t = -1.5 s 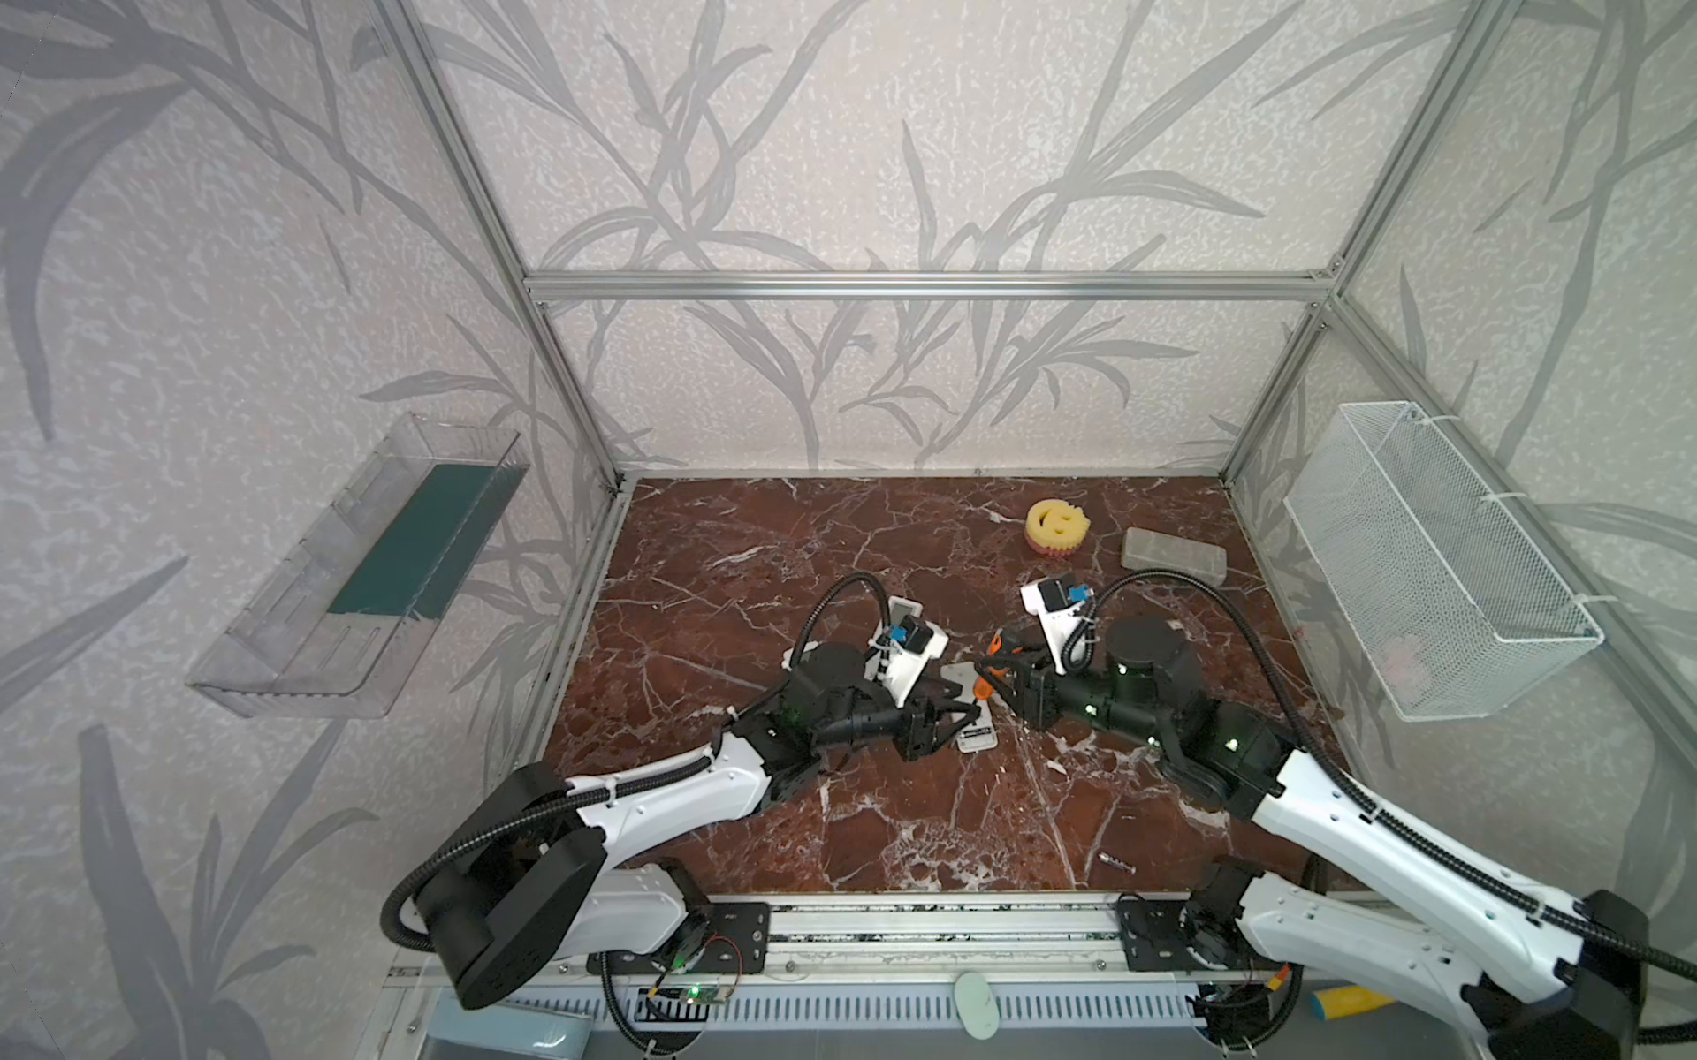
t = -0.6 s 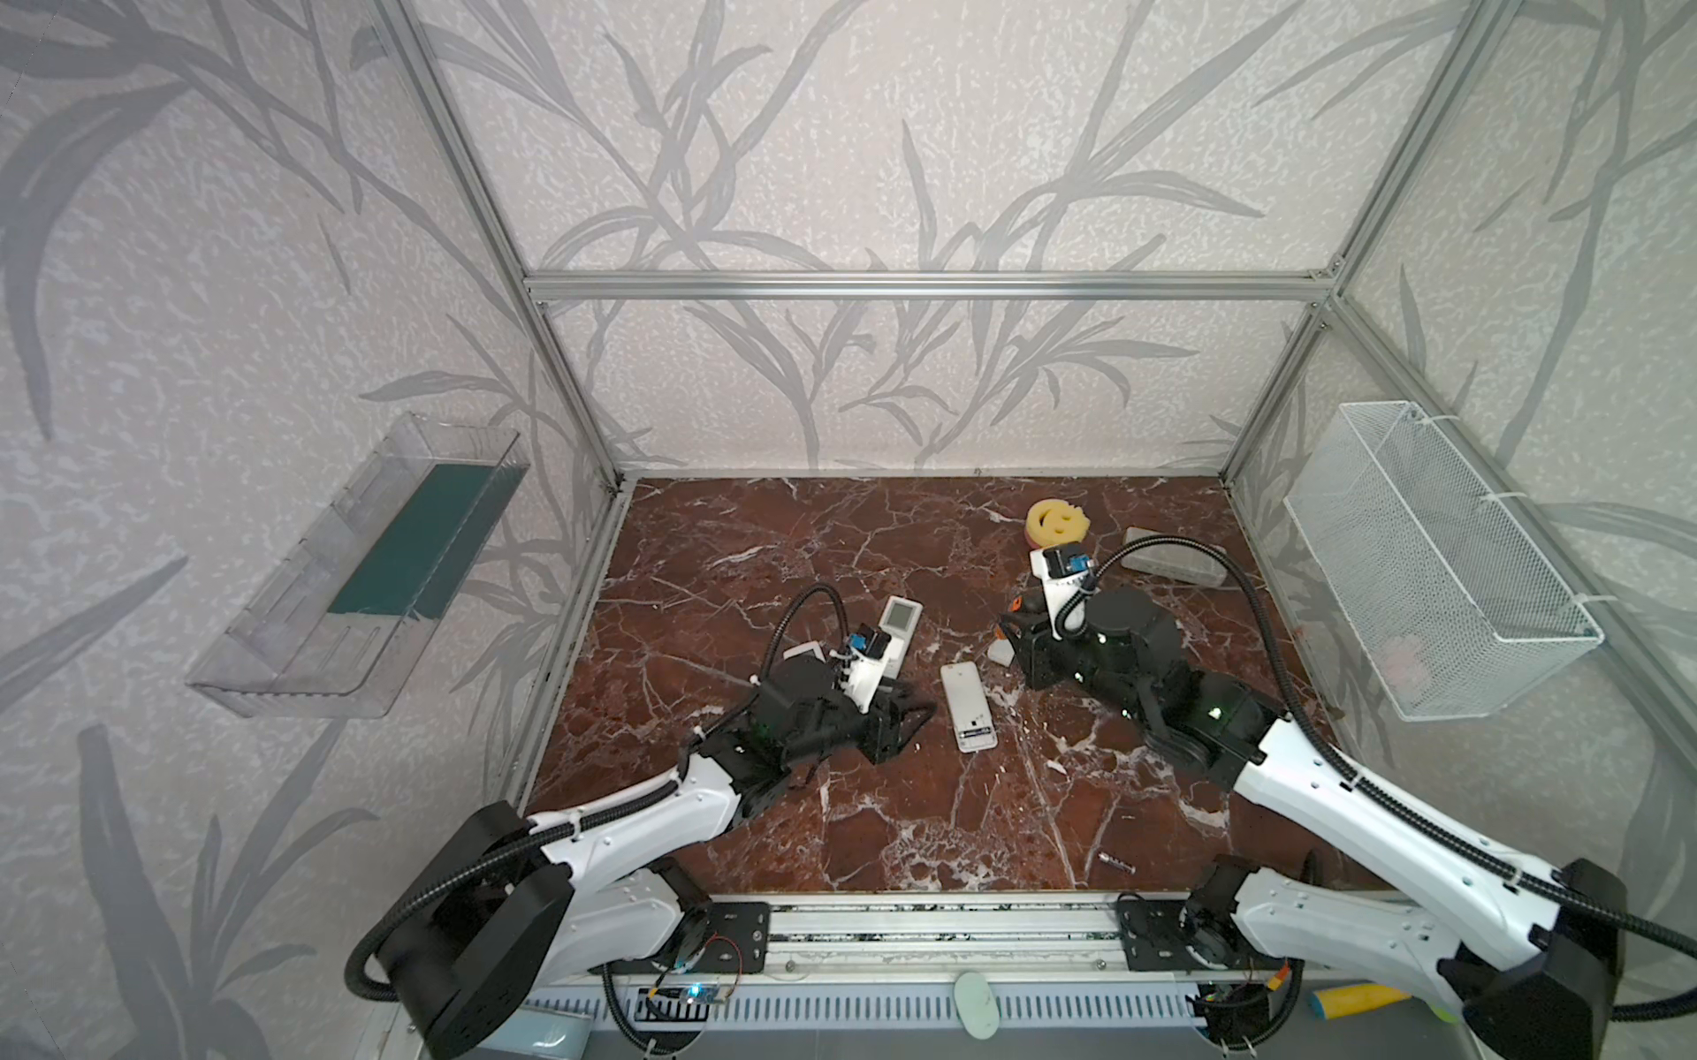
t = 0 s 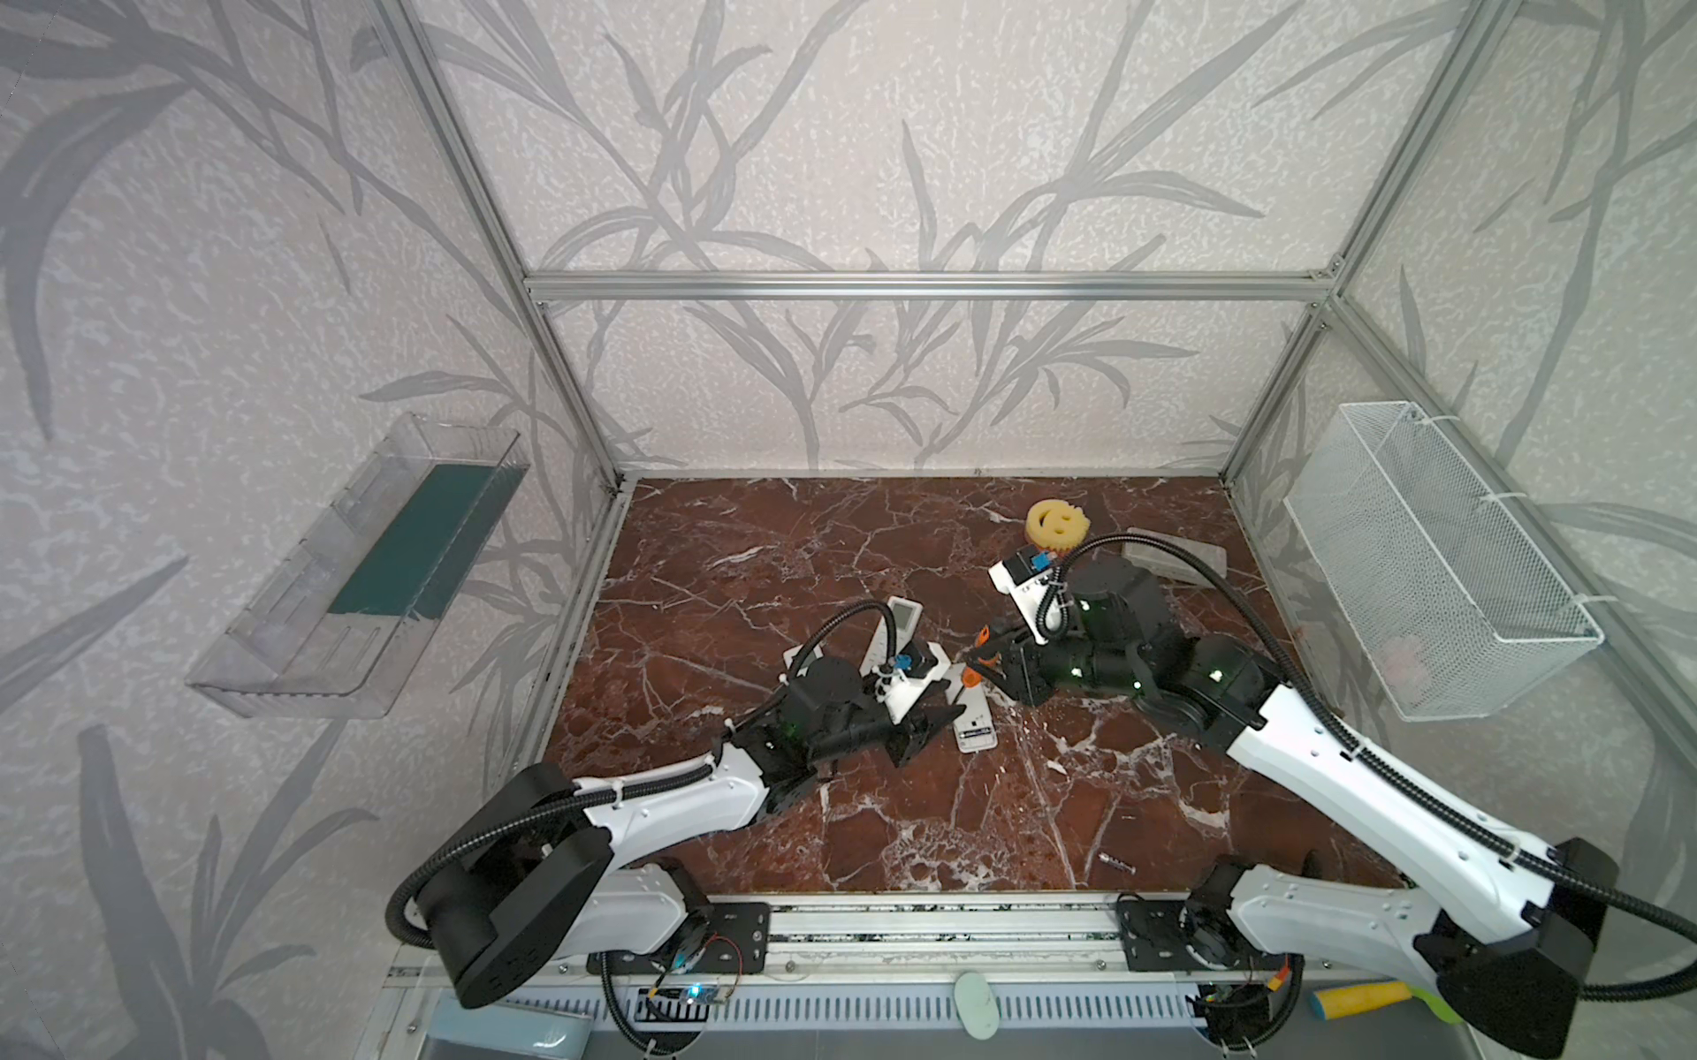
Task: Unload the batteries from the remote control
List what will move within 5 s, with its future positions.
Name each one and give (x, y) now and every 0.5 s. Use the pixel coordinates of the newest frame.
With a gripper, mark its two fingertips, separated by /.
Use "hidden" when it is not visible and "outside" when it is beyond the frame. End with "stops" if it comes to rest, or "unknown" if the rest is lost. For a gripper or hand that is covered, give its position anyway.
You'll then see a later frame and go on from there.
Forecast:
robot's left gripper: (952, 689)/(964, 710) (971, 714)/(971, 715) (967, 706)/(971, 713) (910, 659)/(941, 676) (924, 661)/(952, 659) (938, 668)/(964, 665) (939, 673)/(964, 670) (940, 676)/(963, 673) stops
robot's right gripper: (967, 657)/(981, 649) (965, 657)/(984, 649) (956, 648)/(970, 643) (954, 667)/(970, 658) (951, 677)/(967, 667) (941, 679)/(957, 669) (939, 681)/(954, 670) (938, 681)/(953, 670) (934, 677)/(949, 666) (928, 682)/(943, 670) (902, 710)/(914, 692)

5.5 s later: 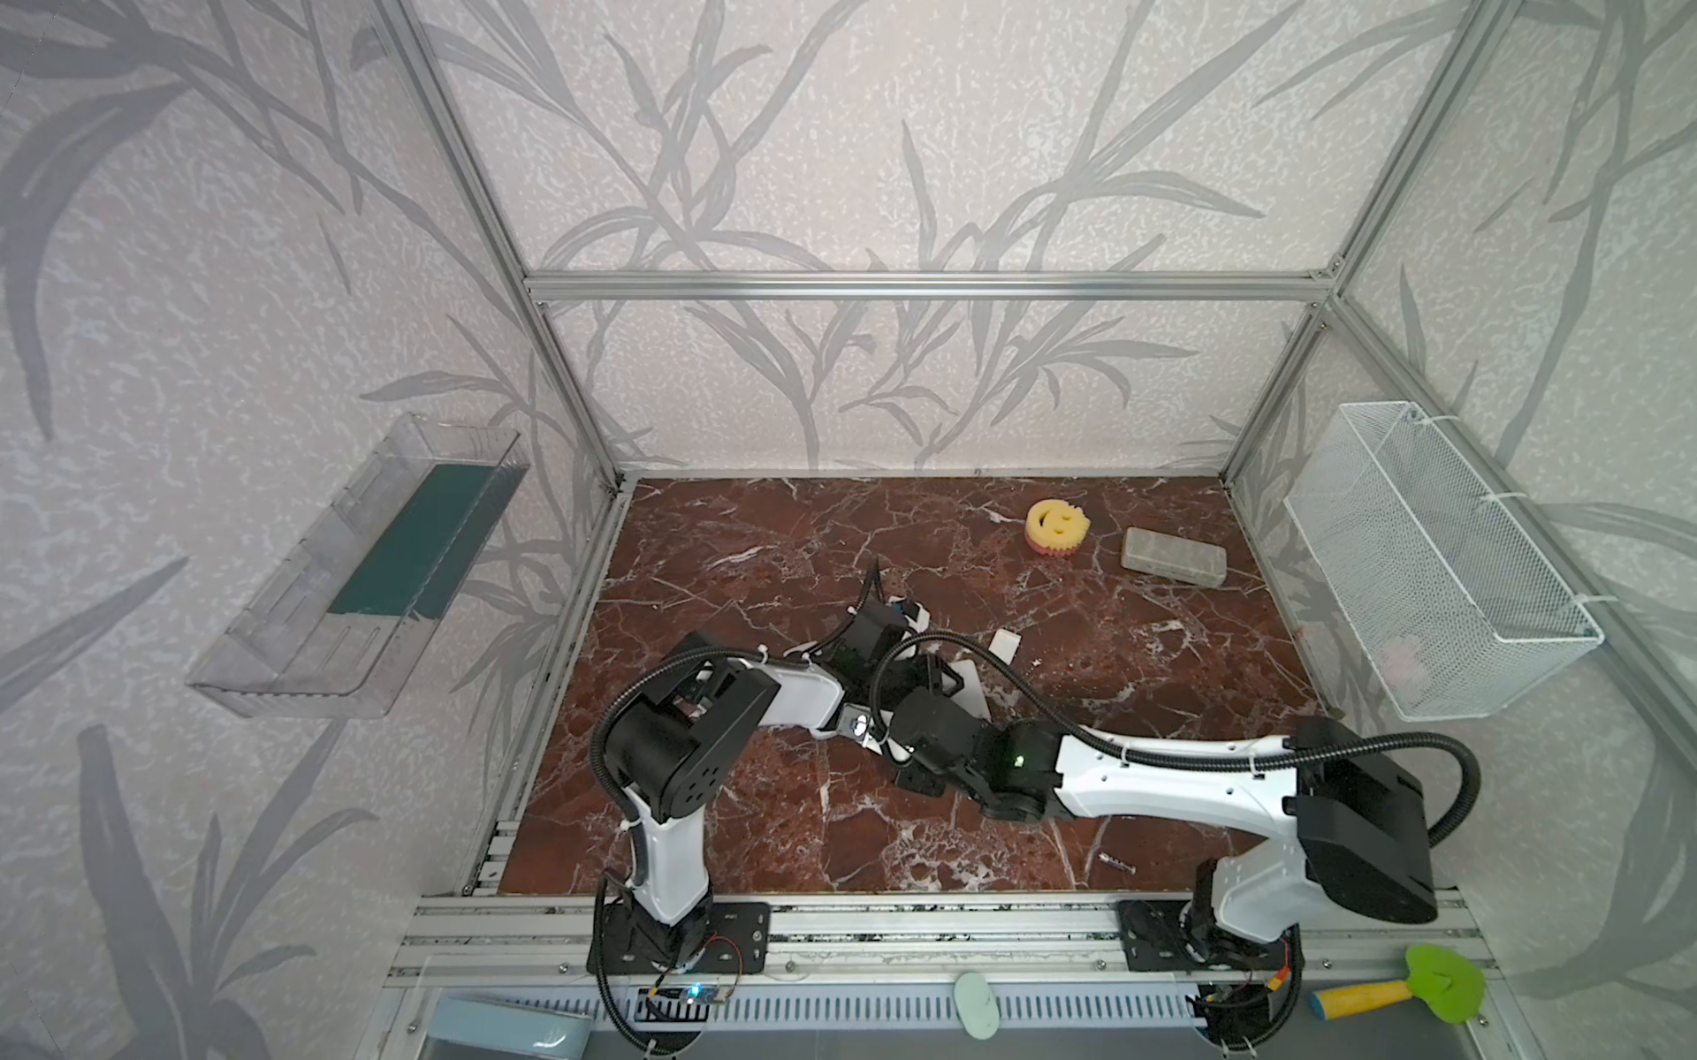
orange and black screwdriver: hidden hidden hidden hidden (1021, 697) (1029, 691) (1036, 686) (1026, 655) (1015, 627) (1021, 631) (1027, 635)
robot's left gripper: (944, 688)/(964, 685) (945, 689)/(963, 686) (949, 692)/(966, 689) (949, 695)/(966, 692) (948, 709)/(966, 708) (987, 649)/(994, 650) (965, 667)/(972, 668) (937, 675)/(959, 678) (930, 720)/(955, 721) (934, 732)/(961, 729) (924, 723)/(950, 718)
robot's right gripper: (885, 738)/(892, 718) (881, 751)/(884, 730) (890, 750)/(891, 730) (912, 707)/(924, 687) (1011, 666)/(1029, 662) (1022, 670)/(1040, 668) (1028, 667)/(1046, 666) (1027, 624)/(1045, 625) (991, 583)/(1007, 582) (993, 595)/(1009, 594) (1007, 607)/(1022, 607)

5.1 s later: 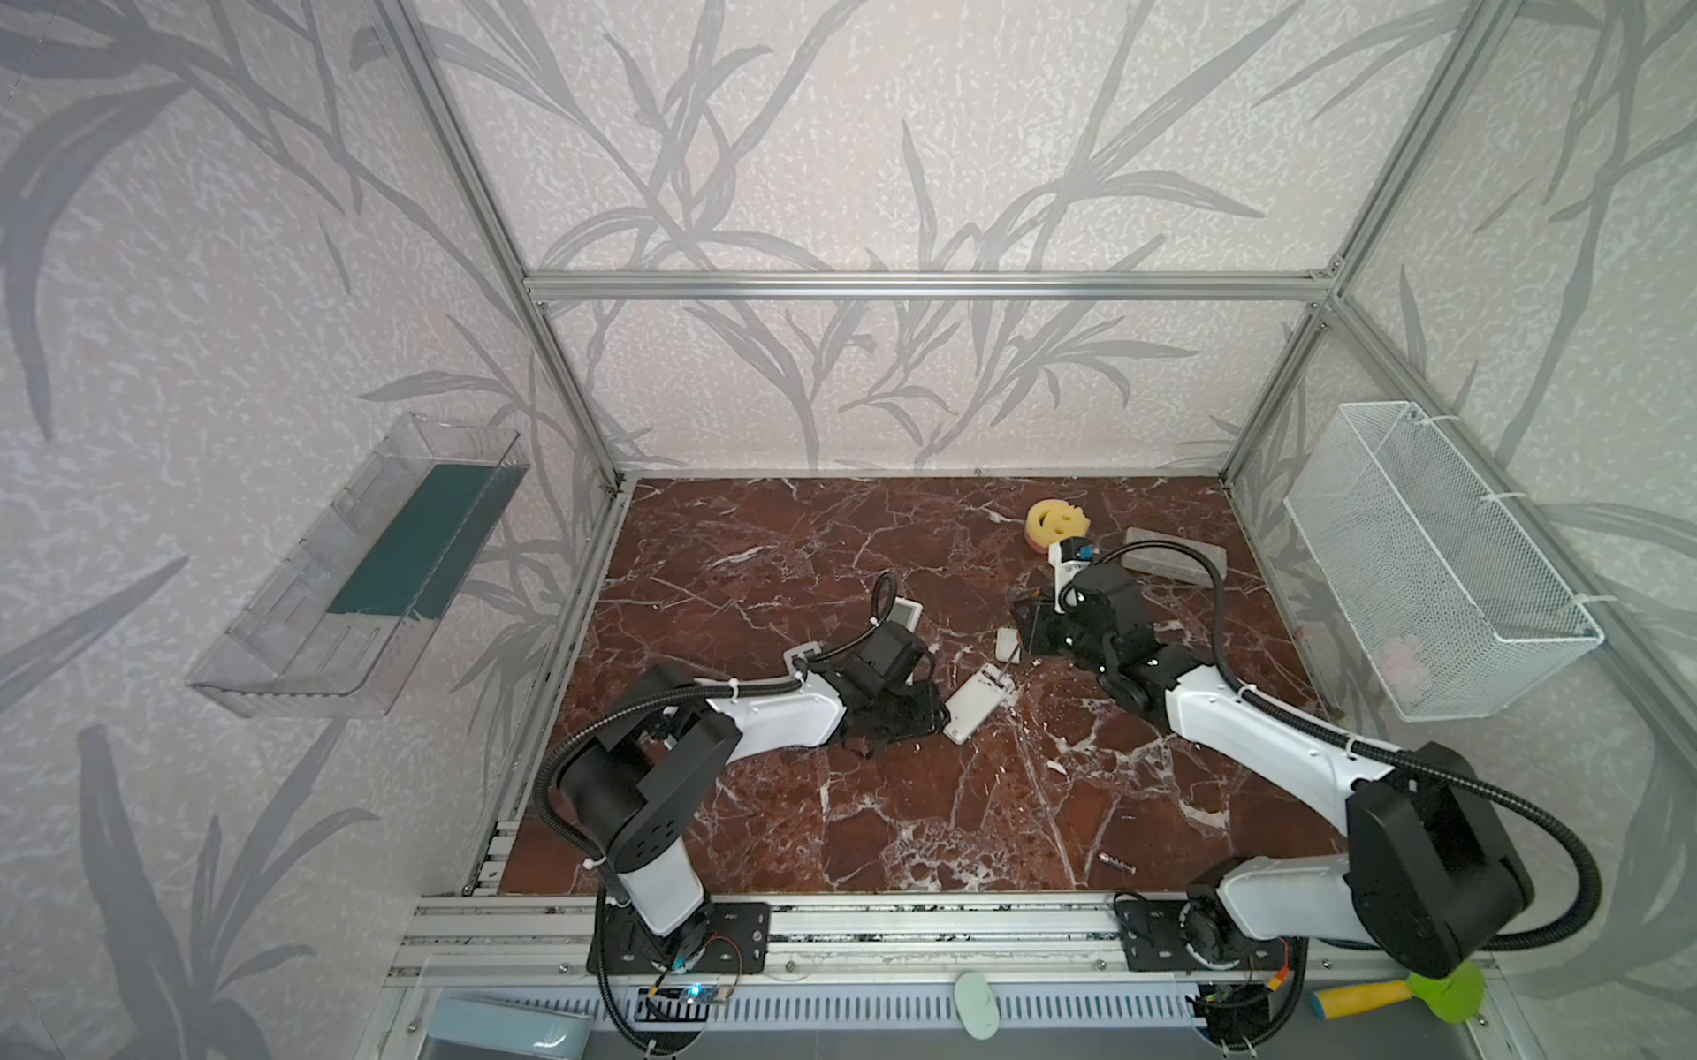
white remote with open battery compartment: (978, 702) (978, 702) (975, 702) (973, 702) (973, 706) (974, 723) (976, 734) (974, 747) (973, 747) (968, 739) (963, 731)
orange and black screwdriver: (1029, 636) (1034, 641) (1032, 641) (1038, 649) (1044, 655) (1051, 680) (1055, 689) (1055, 707) (1053, 697) stops
robot's right gripper: (1010, 608)/(1026, 609) (1021, 608)/(1037, 608) (1018, 611)/(1034, 611) (1018, 618)/(1033, 618) (1029, 614)/(1042, 617) (1033, 642)/(1043, 649) (1049, 648)/(1058, 656) (1051, 661)/(1057, 672) (1046, 646)/(1051, 656) (1050, 638)/(1056, 648) (1052, 633)/(1058, 643)

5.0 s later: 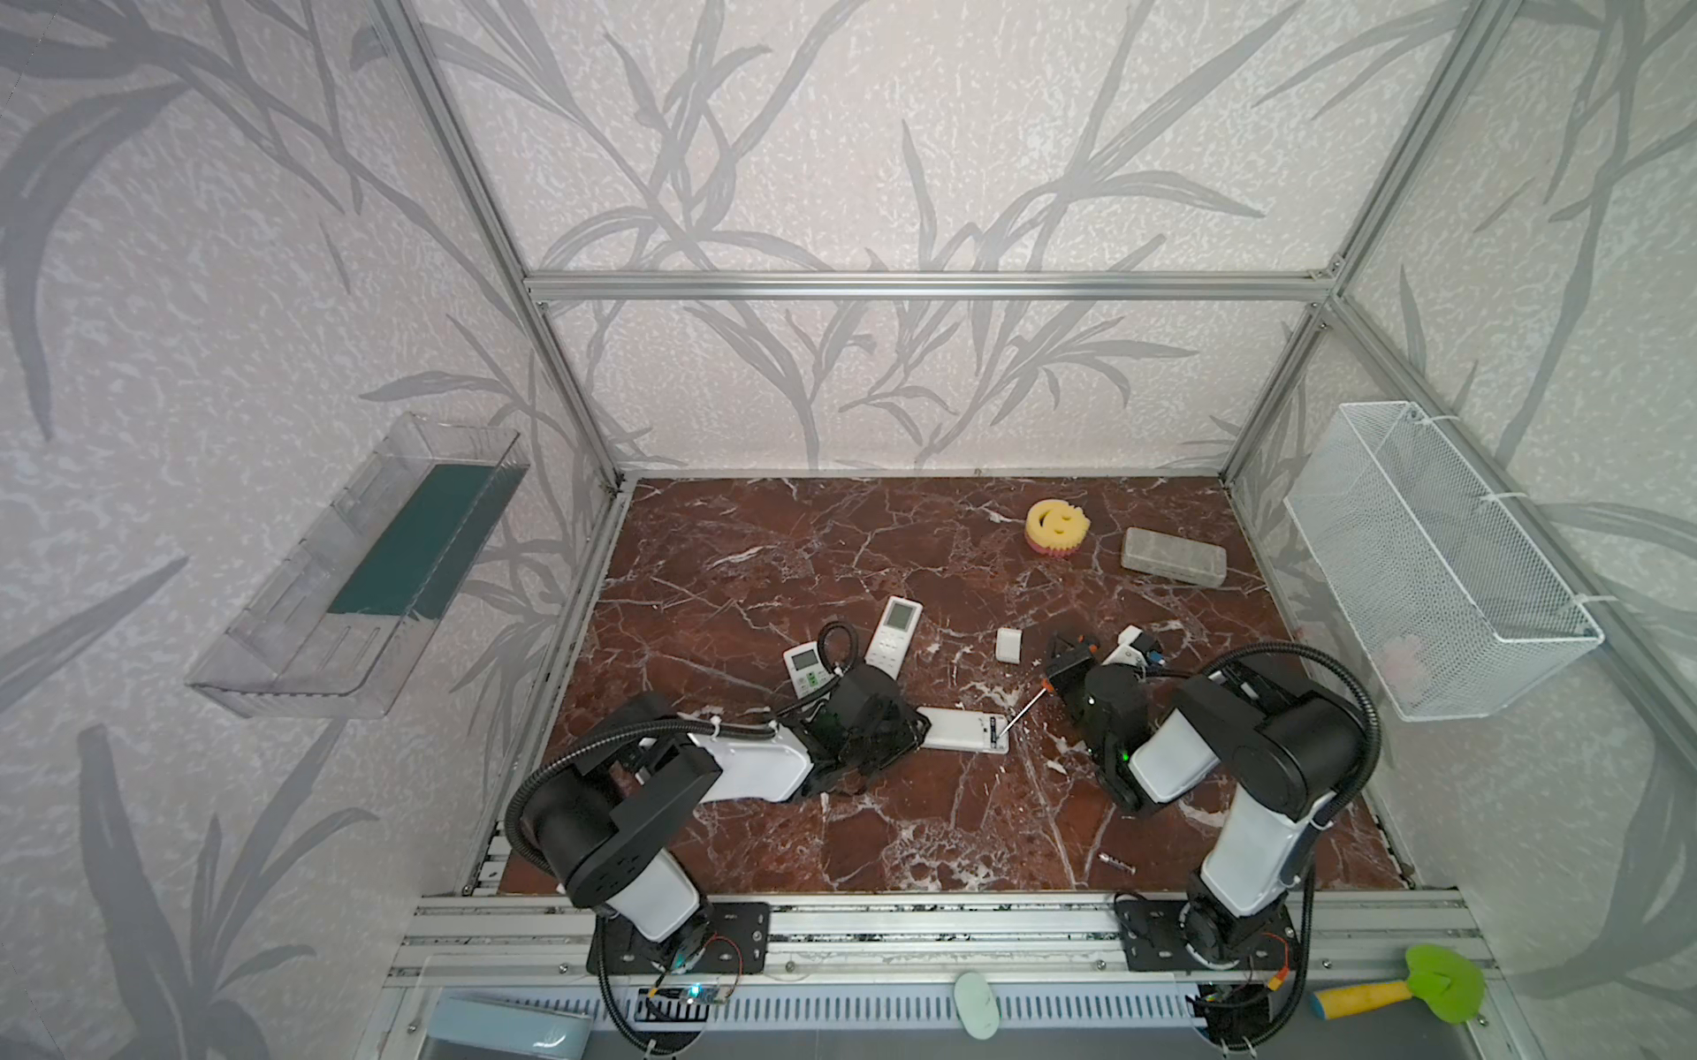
orange and black screwdriver: (1050, 684) (1053, 673) (1045, 670) (1039, 662) (1035, 661) (1031, 660) (1024, 674) (1021, 689) (1013, 692) (1045, 702) (1078, 713)
robot's left gripper: (917, 738)/(931, 728) (917, 736)/(930, 726) (920, 735)/(932, 725) (923, 736)/(936, 726) (923, 736)/(935, 726) (923, 736)/(935, 726) (923, 736)/(935, 726) (922, 735)/(935, 726) (920, 737)/(933, 728) (910, 737)/(928, 728) (903, 707)/(927, 705)
robot's right gripper: (1052, 633)/(1058, 644) (1059, 622)/(1066, 632) (1040, 625)/(1052, 632) (1022, 619)/(1038, 622) (1013, 626)/(1029, 628) (1013, 611)/(1030, 612) (1004, 623)/(1020, 623) (996, 644)/(1013, 641) (983, 643)/(1000, 639) (997, 611)/(1014, 607) (1062, 660)/(1078, 662)

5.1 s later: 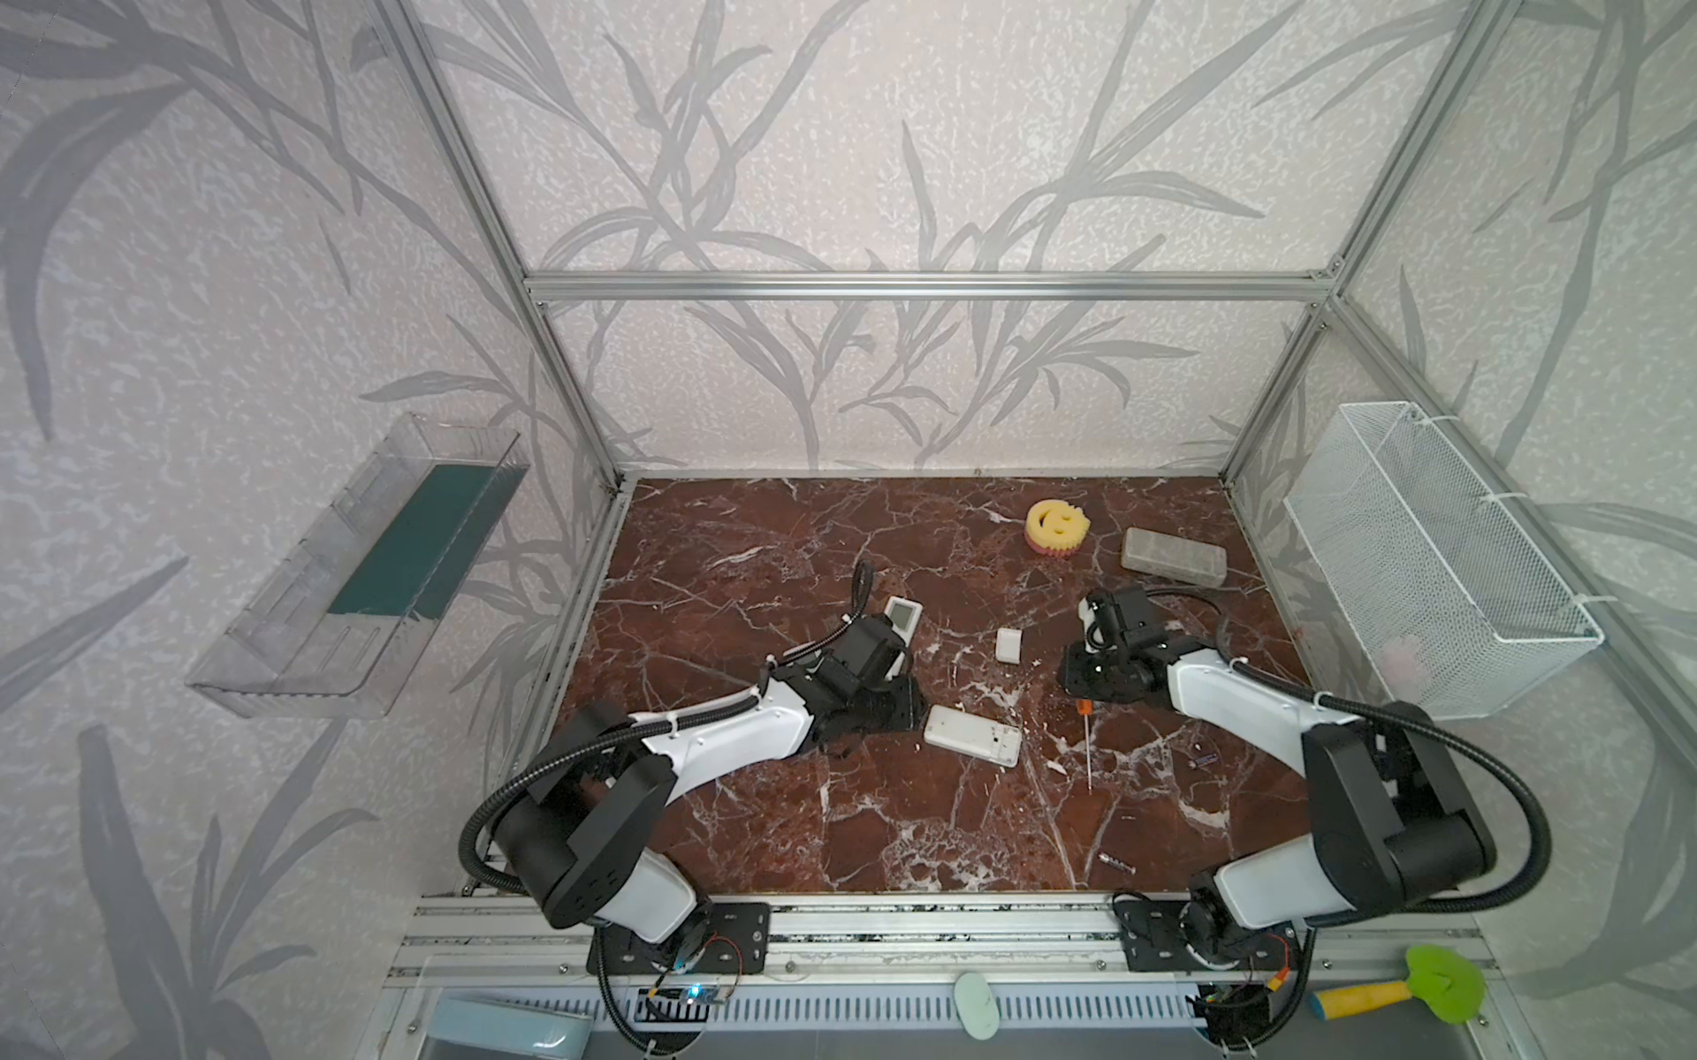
robot's left gripper: (902, 708)/(927, 706) (881, 707)/(908, 705) (873, 621)/(923, 632) (869, 627)/(911, 640) (874, 626)/(902, 631) (871, 622)/(913, 625) (861, 642)/(893, 645) (865, 644)/(894, 644) (883, 630)/(913, 627) (888, 622)/(919, 616) (867, 597)/(904, 578)
robot's right gripper: (1058, 675)/(1074, 678) (1054, 676)/(1083, 680) (1007, 661)/(1035, 659) (927, 691)/(952, 689) (930, 678)/(952, 681) (920, 666)/(941, 672) (923, 678)/(945, 682) (904, 673)/(926, 678) (885, 665)/(907, 670) (895, 666)/(900, 667) (908, 653)/(916, 649)

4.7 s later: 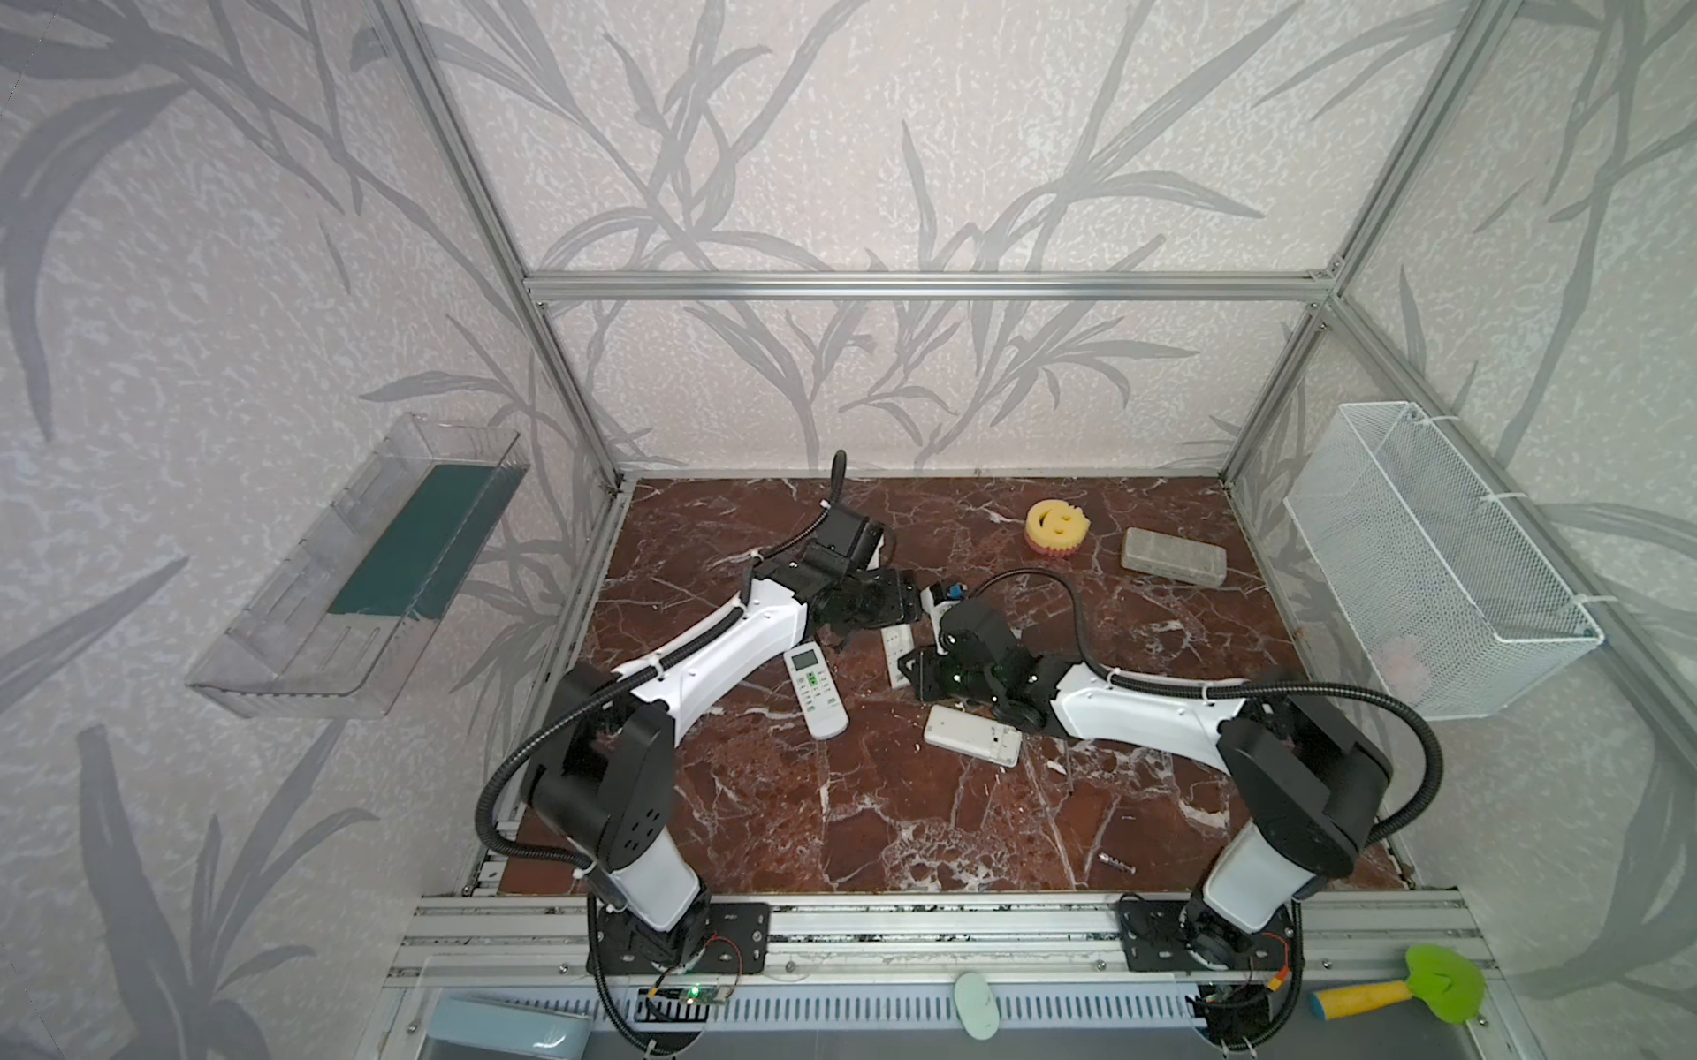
white rectangular remote with display: (896, 641) (888, 625) (894, 639) (894, 627) (896, 605) (899, 586) (898, 580) (895, 576) (892, 575) (895, 582) (897, 592)
white battery cover: hidden hidden hidden (920, 649) (927, 630) (933, 612) (935, 608) (930, 602) (929, 598) (935, 605) (946, 612)
robot's left gripper: (881, 612)/(926, 602) (862, 606)/(891, 584) (875, 618)/(881, 610) (876, 603)/(882, 597) (894, 577)/(897, 574) (890, 559)/(893, 557) stops
robot's right gripper: (899, 663)/(906, 663) (912, 663)/(919, 657) (910, 664)/(921, 651) (949, 605)/(993, 587) (932, 610)/(961, 617) (924, 591)/(943, 601) (940, 596)/(963, 607) (914, 592)/(933, 602) (917, 591)/(928, 600) (925, 595)/(933, 601) (931, 601)/(940, 607)

